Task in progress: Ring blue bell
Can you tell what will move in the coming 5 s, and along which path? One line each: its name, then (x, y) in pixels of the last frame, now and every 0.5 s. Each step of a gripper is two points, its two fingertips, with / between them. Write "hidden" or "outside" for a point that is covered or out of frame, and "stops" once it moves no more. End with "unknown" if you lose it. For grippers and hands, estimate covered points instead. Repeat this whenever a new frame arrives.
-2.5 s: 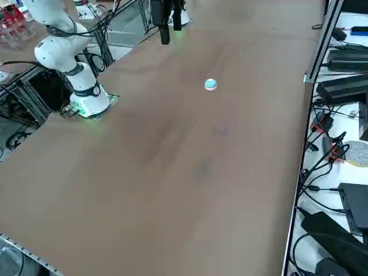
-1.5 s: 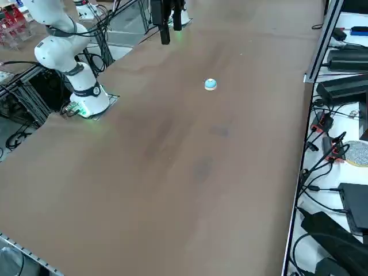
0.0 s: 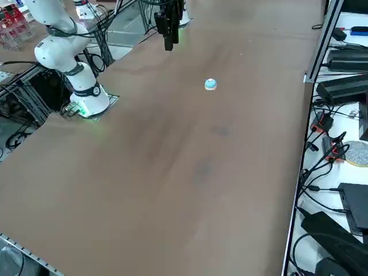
gripper: (169, 50)/(174, 44) (170, 48)/(170, 48) (170, 48)/(170, 48) (182, 43)/(182, 43) (199, 42)/(199, 42) (209, 50)/(209, 50) (213, 61)/(213, 61) (213, 71)/(213, 71) (211, 76)/(211, 76) stops

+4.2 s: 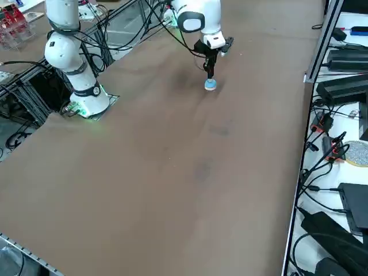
gripper: (211, 77)/(211, 77) (210, 78)/(211, 78) (211, 78)/(211, 78) (211, 79)/(211, 79) (211, 81)/(212, 81) (211, 81)/(212, 81) (212, 80)/(212, 80) (212, 73)/(212, 73) (206, 54)/(206, 54) (204, 43)/(208, 40) (193, 58)/(208, 45)

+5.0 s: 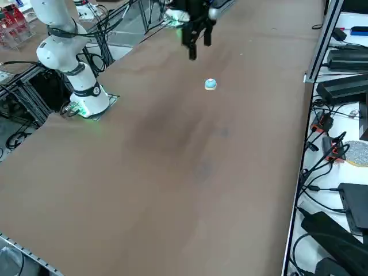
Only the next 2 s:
gripper: (193, 58)/(208, 45) (177, 73)/(190, 58) (173, 47)/(184, 35) (162, 41)/(172, 30) (166, 41)/(175, 29)

